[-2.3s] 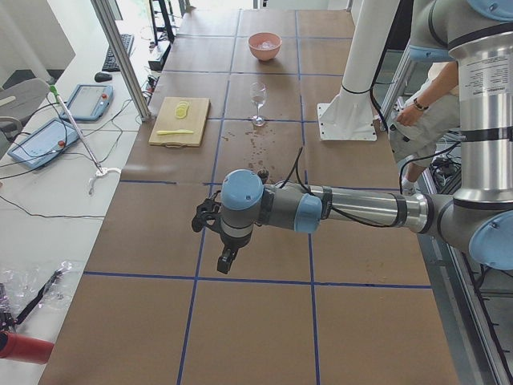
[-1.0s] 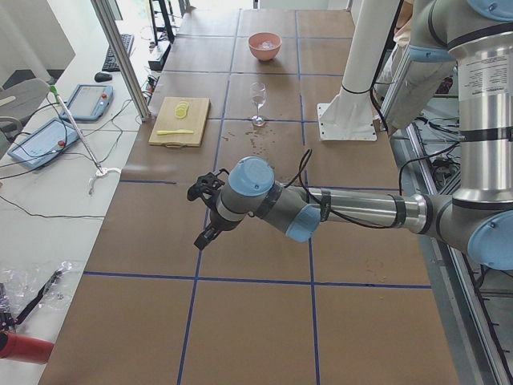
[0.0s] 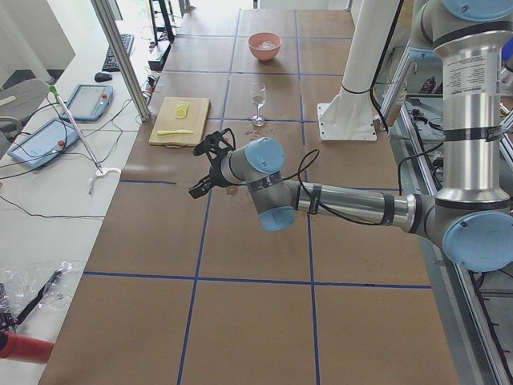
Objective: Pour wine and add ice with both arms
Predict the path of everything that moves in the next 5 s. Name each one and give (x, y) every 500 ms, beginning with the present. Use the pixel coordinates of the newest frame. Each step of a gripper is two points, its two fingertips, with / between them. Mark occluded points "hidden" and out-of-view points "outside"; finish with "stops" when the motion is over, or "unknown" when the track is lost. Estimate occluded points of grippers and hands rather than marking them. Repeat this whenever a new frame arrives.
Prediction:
robot's left gripper: (192, 191)/(212, 175) (208, 178)/(223, 161) (225, 173)/(237, 157) (247, 175)/(256, 158) (258, 181)/(265, 165) (259, 186)/(266, 171) (259, 191)/(266, 176) (259, 189)/(264, 176) (258, 188)/(262, 180) stops

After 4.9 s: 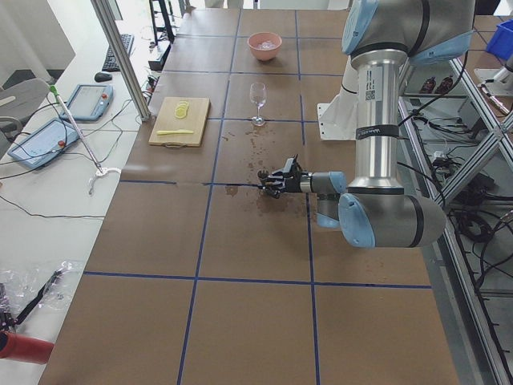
steel jigger: (263, 182) (261, 181) (259, 166) (256, 150) (251, 129) (249, 108) (249, 96) (249, 94) stops
robot's left gripper: (258, 188)/(262, 180) (259, 185)/(260, 181) (258, 179)/(260, 176) (252, 154)/(255, 151) (245, 134)/(248, 131) (245, 108)/(247, 106) (246, 99)/(248, 98) (245, 94)/(247, 95) stops

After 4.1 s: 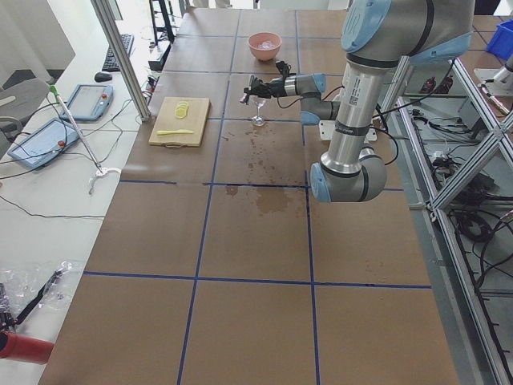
steel jigger: (248, 91) (249, 90) (250, 90) (251, 89) (252, 88) (252, 88) (250, 90) (249, 92) (248, 104) (250, 133) (251, 149)
robot's left gripper: (244, 92)/(246, 94) (244, 92)/(246, 94) (246, 92)/(247, 95) (248, 90)/(249, 94) (249, 89)/(250, 93) (250, 85)/(251, 89) (250, 75)/(252, 79) (249, 82)/(251, 85) (242, 104)/(244, 106) (245, 133)/(248, 135) (250, 153)/(253, 152)

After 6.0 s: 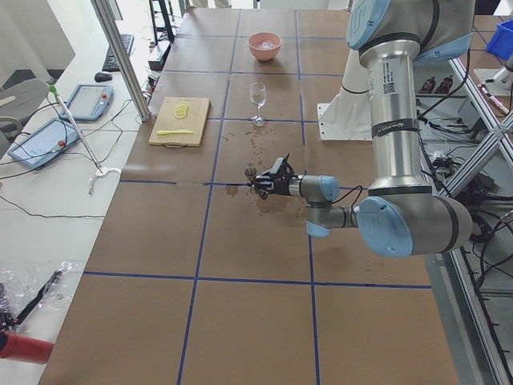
steel jigger: (252, 180) (256, 180) (260, 180) (263, 180) (265, 181) (266, 181) (266, 181) (266, 181) (266, 181) (266, 181) hidden
robot's left gripper: (248, 184)/(251, 180) (255, 184)/(257, 180) (258, 183)/(260, 179) (260, 184)/(262, 180) (261, 184)/(263, 181) (261, 186)/(265, 179) (259, 189)/(265, 176) (256, 184)/(263, 168) (255, 170)/(263, 154) (251, 157)/(261, 143) (221, 161)/(235, 151)

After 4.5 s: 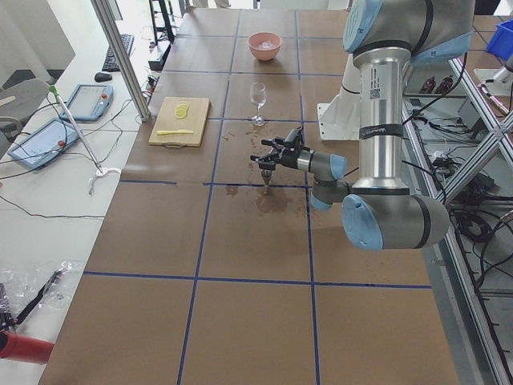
robot's left gripper: (251, 157)/(261, 143) (221, 161)/(235, 151) (182, 182)/(199, 170) (152, 208)/(172, 194) (180, 261)/(194, 238) (227, 280)/(231, 250) (236, 282)/(243, 252) (233, 280)/(241, 251) stops
robot's right gripper: (259, 4)/outside (258, 4)/outside (258, 4)/outside (258, 4)/outside (258, 4)/outside (258, 4)/outside (256, 14)/(254, 8) (258, 32)/(256, 25) (264, 42)/(259, 34) (267, 45)/(261, 38) (269, 48)/(263, 42)

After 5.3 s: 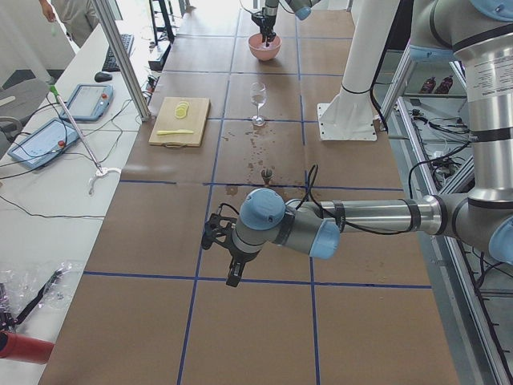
clear ice cube: (267, 45) (264, 41) (261, 38) (257, 34) (258, 47) (260, 60) (260, 72) (260, 78) (260, 85) (259, 90) (259, 96)
robot's right gripper: (268, 49)/(264, 45) (268, 50)/(264, 46) (266, 47)/(264, 45) (258, 37)/(256, 35) (254, 37)/(253, 36) (261, 57)/(260, 55) (261, 77)/(260, 74) (261, 85)/(260, 81) (260, 87)/(259, 84) (260, 89)/(258, 80) (257, 82)/(255, 71)

